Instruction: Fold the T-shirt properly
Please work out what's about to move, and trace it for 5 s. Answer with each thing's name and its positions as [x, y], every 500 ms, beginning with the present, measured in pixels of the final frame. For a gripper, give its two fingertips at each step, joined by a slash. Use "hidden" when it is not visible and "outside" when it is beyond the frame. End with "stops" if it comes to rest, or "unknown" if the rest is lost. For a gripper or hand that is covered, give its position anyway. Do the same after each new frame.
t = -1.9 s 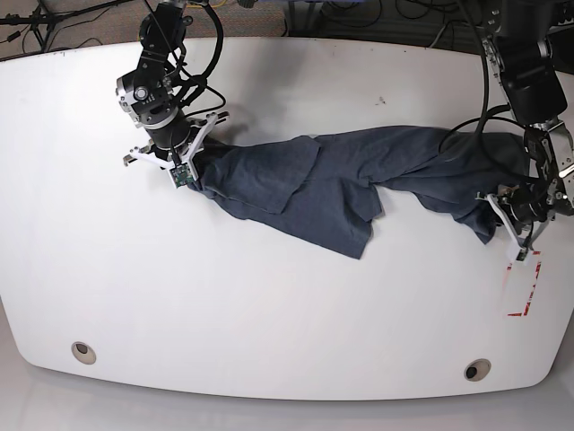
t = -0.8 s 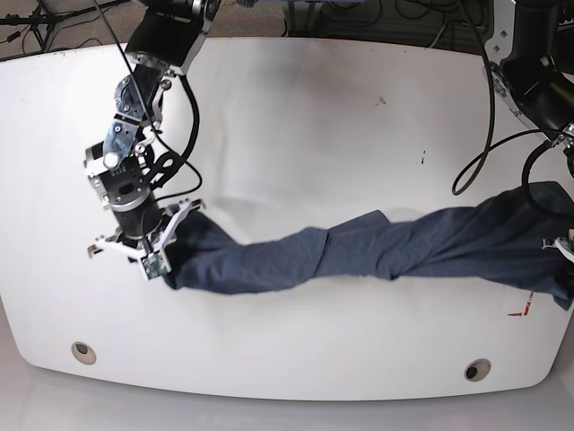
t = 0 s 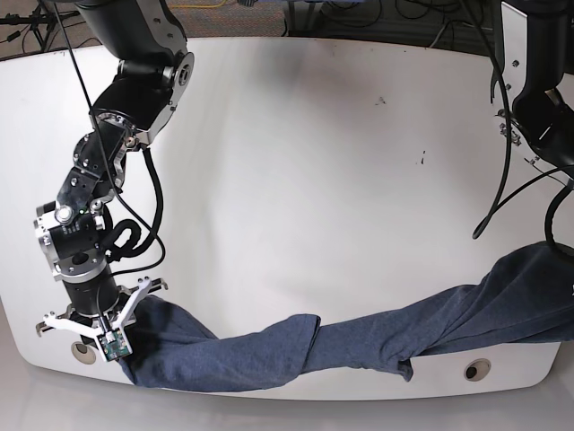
navy T-shirt: [366, 332] [366, 228] [346, 175] [348, 169] [348, 169] [354, 175] [354, 175] [354, 175] [353, 175] stops
robot's left gripper: outside [546, 253]/[543, 253] [525, 197]/[522, 197] [532, 187]/[529, 187] [531, 186]/[528, 185] [525, 186]/[522, 186] [523, 187]/[520, 187] [523, 187]/[520, 187] [523, 188]/[520, 187] [523, 188]/[520, 187] [518, 190]/[515, 189]
robot's right gripper: [114, 358]/[112, 358] [144, 254]/[142, 255] [172, 177]/[171, 178] [180, 152]/[176, 154] [191, 166]/[160, 177] [209, 216]/[174, 229] [225, 226]/[191, 242] [220, 230]/[186, 245] [242, 248]/[210, 263] [257, 231]/[227, 245] [278, 222]/[250, 236]

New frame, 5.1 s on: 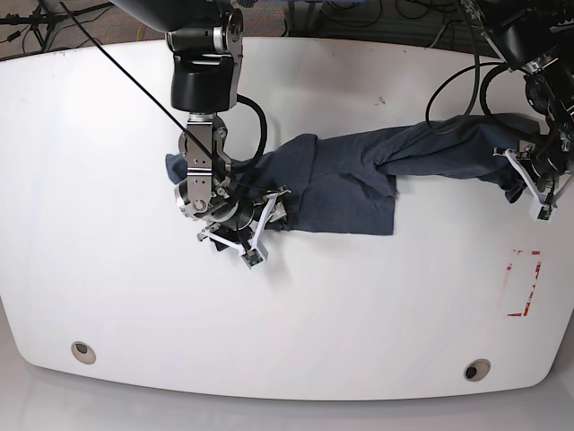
navy T-shirt: [350, 173] [350, 175] [355, 206] [355, 246] [340, 309] [343, 290] [336, 251] [235, 242] [220, 238] stops
robot's left gripper: [518, 189]/[515, 188] [518, 189]/[515, 188] [522, 214]/[519, 214] [525, 283]/[522, 282] [548, 349]/[545, 350] [546, 324]/[543, 325] [547, 321]/[544, 322] [558, 370]/[555, 371] [551, 348]/[549, 349] [495, 292]/[473, 293] [430, 251]/[405, 249]
robot's right gripper: [280, 222]/[251, 235] [271, 228]/[269, 229] [230, 241]/[228, 242] [180, 296]/[178, 297] [113, 381]/[110, 382] [116, 353]/[113, 354] [97, 369]/[94, 369] [66, 408]/[63, 408] [82, 393]/[79, 394] [87, 382]/[85, 383] [98, 365]/[95, 366]

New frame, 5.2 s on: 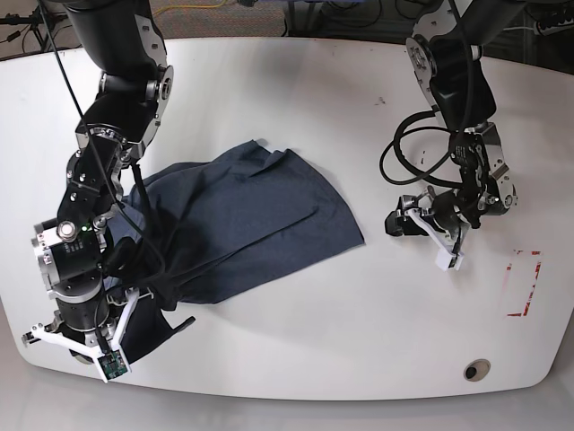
navy T-shirt: [221, 233] [221, 233] [221, 233] [221, 233] [256, 236] [316, 240] [351, 277] [376, 344] [380, 358] [367, 299] [353, 241]
robot's left gripper: [417, 238]/[393, 238] [373, 247]/[351, 247] [336, 243]/[313, 243] [331, 239]/[331, 239] [354, 251]/[354, 251] [435, 277]/[435, 277] [526, 320]/[526, 320] outside outside outside [560, 262]/[560, 262]
robot's right gripper: [99, 360]/[96, 361] [101, 355]/[98, 356] [101, 354]/[98, 355] [101, 354]/[98, 355] [101, 353]/[99, 354] [118, 350]/[115, 351] [139, 375]/[136, 376] outside outside [125, 375]/[122, 376] [168, 253]/[166, 254]

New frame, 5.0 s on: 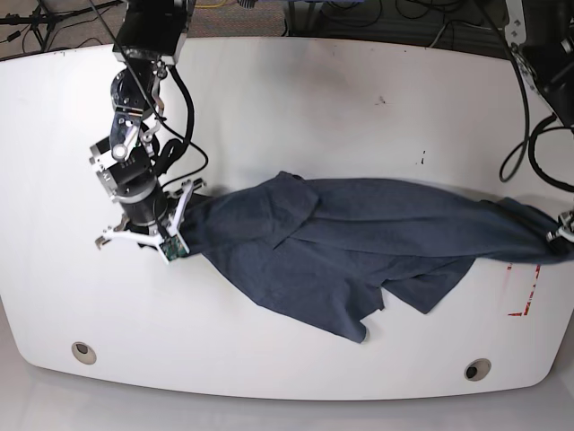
navy T-shirt: [353, 241] [359, 215] [362, 206] [362, 203] [362, 203] [360, 202] [360, 202] [360, 202] [358, 202] stops
robot's left gripper: [560, 262]/[560, 262] [566, 185]/[566, 185] [564, 165]/[564, 165] [560, 159]/[560, 159] stops
robot's right gripper: [168, 253]/[166, 254] [163, 205]/[161, 207] [167, 199]/[165, 200] [175, 202]/[172, 203] [175, 192]/[173, 193] [197, 152]/[149, 173] [211, 212]/[163, 229] [249, 254]/[207, 271] [248, 262]/[210, 275] [273, 258]/[236, 270] [298, 255]/[260, 267]

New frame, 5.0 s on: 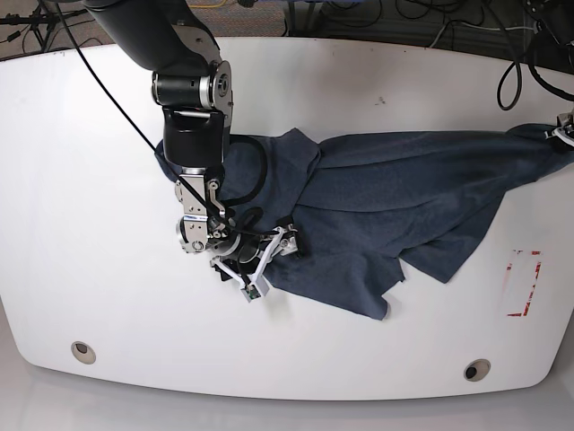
navy T-shirt: [354, 202] [348, 199] [342, 195] [334, 212] [332, 284] [337, 364] [333, 395] [330, 355] [338, 290] [347, 231] [340, 211]
robot's left gripper: [559, 159]/[559, 159] [560, 160]/[559, 160] [554, 177]/[553, 177] [557, 242]/[557, 242] [568, 349]/[568, 349] outside outside outside [561, 292]/[561, 292] [557, 210]/[557, 210] [549, 174]/[549, 174]
robot's right gripper: [298, 255]/[260, 267] [287, 255]/[275, 259] [264, 249]/[262, 250] [202, 270]/[200, 271] [141, 357]/[139, 358] outside outside [89, 404]/[86, 405] [118, 280]/[116, 281] [154, 197]/[152, 198] [165, 149]/[163, 150]

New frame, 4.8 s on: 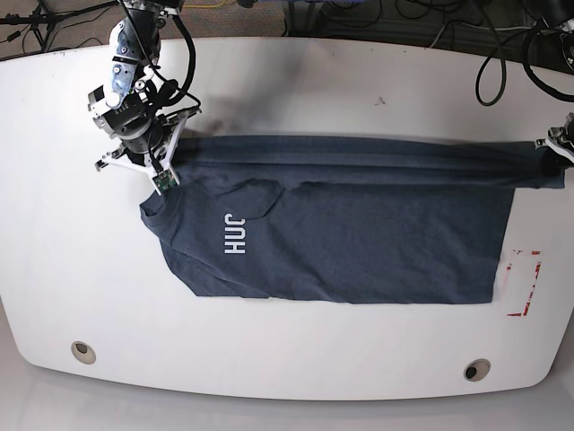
navy T-shirt: [341, 216] [338, 202] [336, 198] [338, 184] [343, 176] [343, 181] [345, 191] [348, 195] stops
robot's left gripper: [551, 184]/[551, 184] [544, 164]/[544, 164] [539, 153]/[539, 153] [542, 125]/[542, 125] [545, 114]/[541, 113] [558, 139]/[536, 135] [572, 179]/[549, 173] outside/[561, 216] outside/[562, 241] outside/[571, 244] outside/[559, 240]
robot's right gripper: [162, 164]/[160, 166] [168, 132]/[166, 134] [171, 125]/[169, 126] [176, 108]/[174, 109] [184, 99]/[159, 113] [185, 132]/[155, 146] [181, 163]/[151, 176] [175, 202]/[144, 215] [209, 230]/[180, 240] [203, 239]/[175, 244] [192, 231]/[165, 234]

